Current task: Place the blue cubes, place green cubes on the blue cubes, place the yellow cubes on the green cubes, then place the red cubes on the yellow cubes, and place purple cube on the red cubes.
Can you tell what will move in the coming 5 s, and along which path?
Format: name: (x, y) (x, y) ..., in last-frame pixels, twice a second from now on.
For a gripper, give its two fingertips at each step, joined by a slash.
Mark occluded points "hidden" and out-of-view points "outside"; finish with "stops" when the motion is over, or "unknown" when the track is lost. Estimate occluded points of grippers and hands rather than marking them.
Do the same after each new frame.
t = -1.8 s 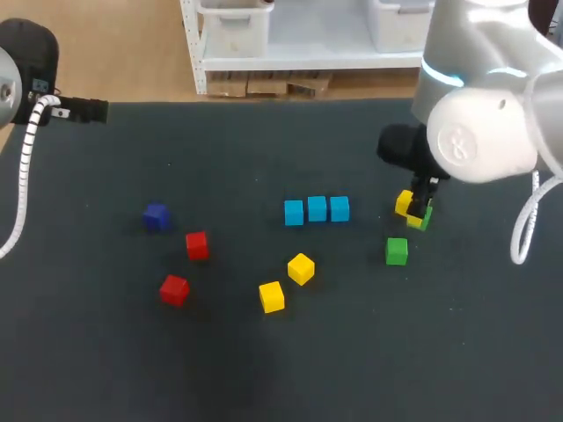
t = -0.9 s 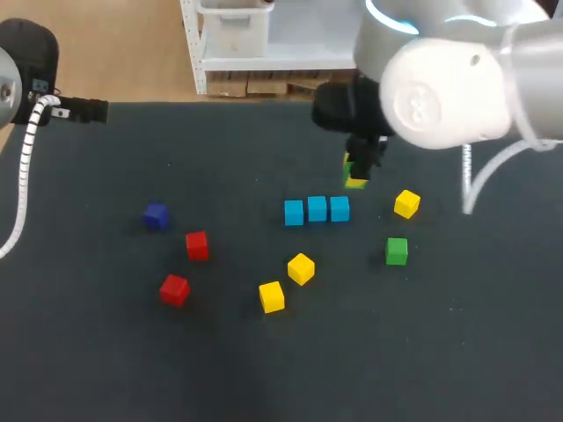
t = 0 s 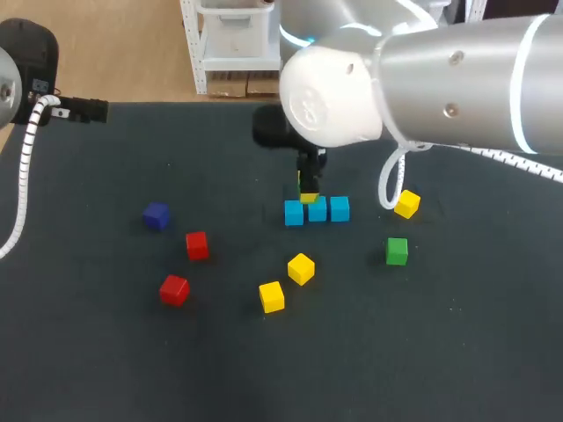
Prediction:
green cube: (397, 251) (397, 251) (397, 251) (397, 251) (397, 251) (397, 251) (397, 251) (397, 251) (397, 251) (397, 252) (393, 238)
robot's right gripper: (307, 199)/(306, 187) (300, 202)/(299, 190) (301, 203)/(300, 191) (301, 203)/(300, 191) (299, 208)/(299, 183) (325, 188)/(325, 154) (362, 226)/(360, 192) (388, 247)/(384, 208) (394, 259)/(391, 219) (397, 261)/(395, 231) (397, 252)/(396, 238)

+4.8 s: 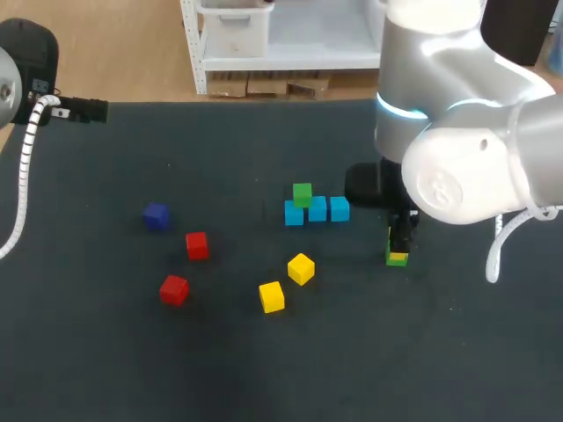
green cube: (397, 252) (388, 217) (352, 188) (337, 192) (335, 192) stops
robot's right gripper: (398, 258)/(396, 242) (390, 223)/(388, 209) (350, 191)/(348, 177) (339, 194)/(337, 182) (336, 195)/(334, 182) (334, 197)/(332, 184) (333, 198)/(331, 185) (333, 205)/(329, 177) (351, 185)/(352, 148) (391, 193)/(398, 156) (402, 202)/(411, 166)

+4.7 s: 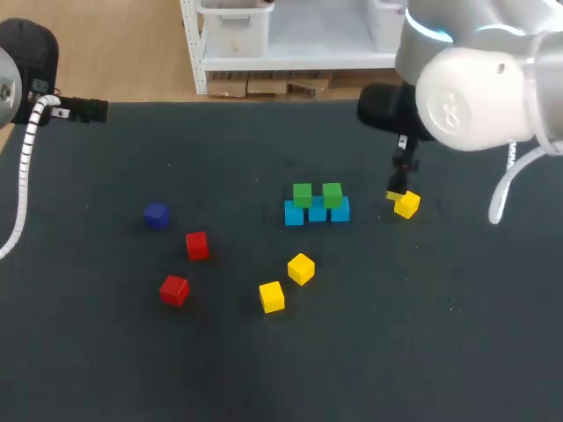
yellow cube: (301, 269) (301, 269) (301, 269) (301, 269) (301, 269) (301, 269) (301, 270) (304, 265) (317, 221) (323, 191) (319, 182)
robot's right gripper: (395, 197)/(403, 161) (405, 205)/(415, 170) (394, 208)/(399, 175) (366, 246)/(359, 207) (332, 277)/(319, 243) (313, 283)/(298, 256) (311, 279)/(298, 256) (311, 276)/(304, 262) (330, 233)/(326, 219) (328, 187)/(327, 174) (322, 184)/(322, 171)

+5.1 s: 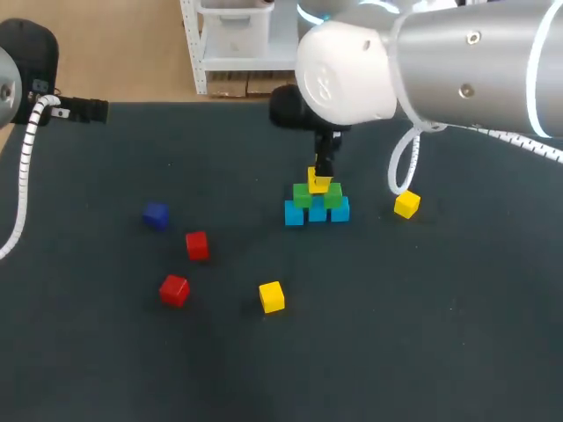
robot's right gripper: (323, 183)/(323, 171) (326, 183)/(326, 171) (324, 185)/(324, 173) (323, 186)/(323, 174) (322, 196)/(322, 163) (321, 189)/(321, 170) (321, 187)/(321, 173) (321, 188)/(321, 174) (321, 189)/(321, 172) (321, 188)/(321, 175) (324, 184)/(325, 166)

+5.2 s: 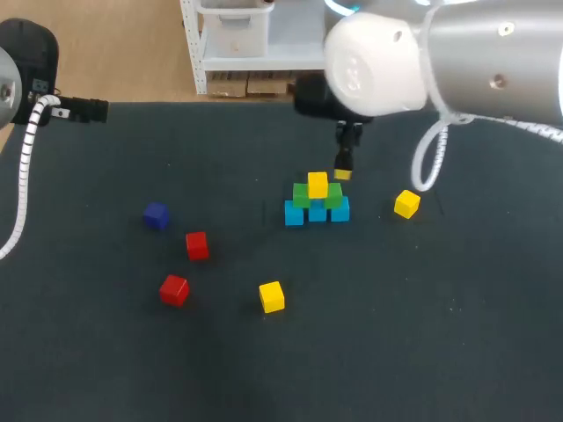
yellow cube: (407, 204) (407, 204) (407, 204) (407, 204) (405, 193) (403, 182) (374, 166) (350, 170) (344, 176) (341, 179) (339, 180)
robot's right gripper: (342, 177)/(345, 159) (396, 191)/(402, 173) (412, 217)/(424, 188) (410, 218)/(421, 192) (407, 213)/(414, 198) (406, 195)/(410, 184) (379, 157)/(379, 144) (355, 176)/(354, 162) (348, 181)/(346, 168) (345, 185)/(344, 172) (343, 185)/(342, 172)

